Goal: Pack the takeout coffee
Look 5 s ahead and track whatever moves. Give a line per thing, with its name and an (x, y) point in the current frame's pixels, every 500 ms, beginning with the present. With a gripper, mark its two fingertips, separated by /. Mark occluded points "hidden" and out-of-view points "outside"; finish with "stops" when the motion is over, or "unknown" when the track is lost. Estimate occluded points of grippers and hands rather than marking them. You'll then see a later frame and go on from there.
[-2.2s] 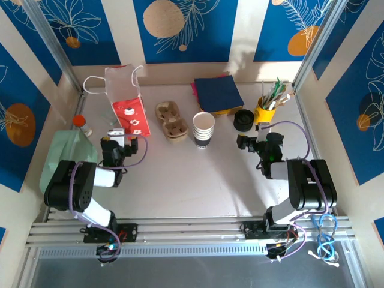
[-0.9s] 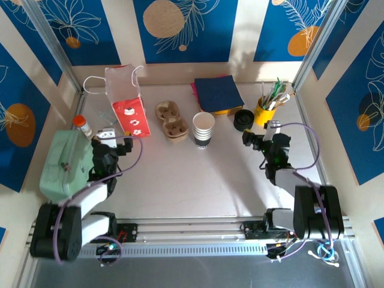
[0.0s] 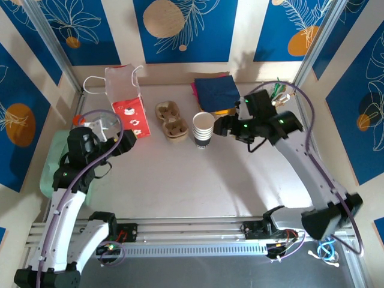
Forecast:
green paper cup: (203, 127) (203, 127) (203, 127) (203, 127) (202, 126) (202, 126) (201, 123) (200, 110) (198, 111) (197, 135) (196, 150)
robot's left gripper: (116, 140)/(133, 133) (134, 139)/(149, 136) (139, 140)/(153, 137) (138, 139)/(153, 137) (137, 140)/(152, 138) (136, 142)/(152, 139) (135, 142)/(151, 139) (131, 141)/(148, 139) (128, 140)/(145, 138) stops
robot's right gripper: (217, 130)/(234, 135) (210, 124)/(222, 127) (211, 120)/(220, 123) (212, 121)/(218, 122) (212, 122)/(216, 123) (212, 121)/(215, 121) (213, 120)/(213, 120) (211, 108)/(211, 108) (217, 97)/(217, 97) (217, 145)/(218, 145) (208, 156)/(209, 156)

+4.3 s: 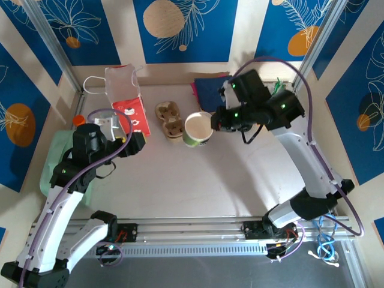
green paper cup: (197, 129) (196, 144) (196, 159) (195, 169) stops
robot's right gripper: (214, 124)/(214, 124) (215, 156)/(215, 156) (207, 159)/(207, 159) (206, 163)/(207, 163) (205, 162)/(211, 162) (237, 134)/(247, 138) (244, 123)/(254, 128) (245, 116)/(255, 121) (247, 119)/(255, 123) stops

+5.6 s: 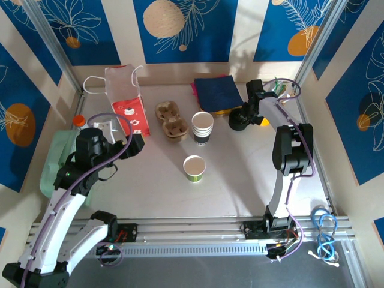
black cup lid: (239, 117) (238, 116) (238, 112) (232, 111) (217, 120) (201, 128) (189, 134) (186, 135) (184, 135) (177, 144) (170, 156)
robot's left gripper: (124, 141)/(142, 137) (123, 142)/(141, 138) (123, 143)/(141, 138) (140, 139)/(155, 136) (162, 132)/(173, 130) (173, 134)/(181, 130) (182, 136)/(185, 134) (184, 135)/(186, 134) (180, 137)/(181, 136) (169, 148)/(170, 146) (161, 162)/(162, 161)
robot's right gripper: (247, 120)/(249, 121) (245, 119)/(248, 120) (247, 116)/(250, 117) (241, 114)/(244, 115) (219, 124)/(222, 124) (203, 133)/(207, 133) (200, 134)/(204, 134) (197, 133)/(202, 134) (201, 130)/(214, 127) (197, 154)/(205, 137) (184, 165)/(184, 147)

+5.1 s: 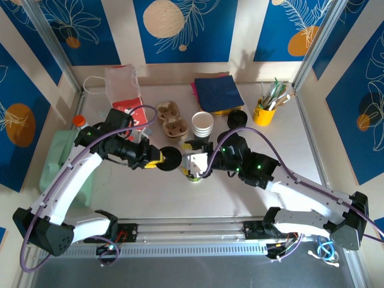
black cup lid: (169, 158) (169, 158) (168, 157) (168, 154) (173, 161) (182, 152) (197, 152) (201, 161) (201, 162) stops
robot's left gripper: (160, 162)/(162, 161) (161, 163)/(163, 161) (161, 162)/(164, 159) (162, 160)/(168, 154) (145, 144)/(156, 136) (140, 132)/(151, 130) (144, 136)/(155, 134) (150, 143)/(159, 139) stops
robot's right gripper: (183, 165)/(182, 148) (180, 165)/(179, 153) (178, 164)/(177, 158) (177, 160)/(177, 159) (183, 165)/(183, 165) (191, 154)/(191, 154) (205, 149)/(205, 149) (210, 156)/(210, 156) (209, 159)/(209, 159) stops

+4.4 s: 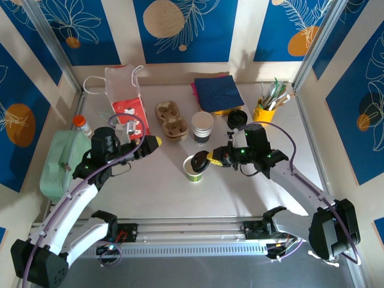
black cup lid: (201, 161) (199, 163) (198, 164) (196, 164) stops
robot's left gripper: (152, 145)/(160, 141) (152, 145)/(160, 140) (152, 145)/(160, 140) (152, 145)/(161, 140) (153, 146)/(162, 141) (164, 152)/(173, 148) (177, 158)/(186, 155) (180, 160)/(189, 158) (183, 164)/(190, 162) (184, 168)/(191, 167) (184, 169)/(191, 167)
robot's right gripper: (209, 158)/(209, 158) (208, 159)/(209, 159) (207, 158)/(209, 161) (206, 162)/(208, 165) (204, 160)/(208, 163) (204, 157)/(212, 163) (202, 159)/(209, 164) (199, 164)/(208, 168) stops

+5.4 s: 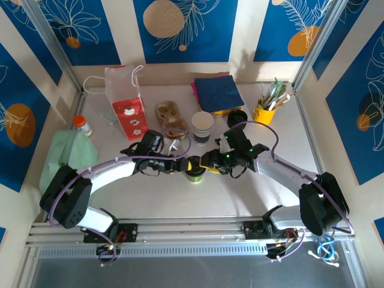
robot's left gripper: (183, 170)/(190, 169) (184, 170)/(190, 169) (182, 169)/(190, 168) (180, 165)/(188, 165) (154, 145)/(166, 146) (148, 146)/(161, 146) stops
robot's right gripper: (202, 165)/(210, 169) (201, 165)/(209, 168) (201, 163)/(210, 166) (200, 158)/(210, 161) (195, 164)/(209, 162) (188, 170)/(209, 160) (189, 170)/(209, 162) (188, 169)/(206, 161) (186, 168)/(203, 161) stops

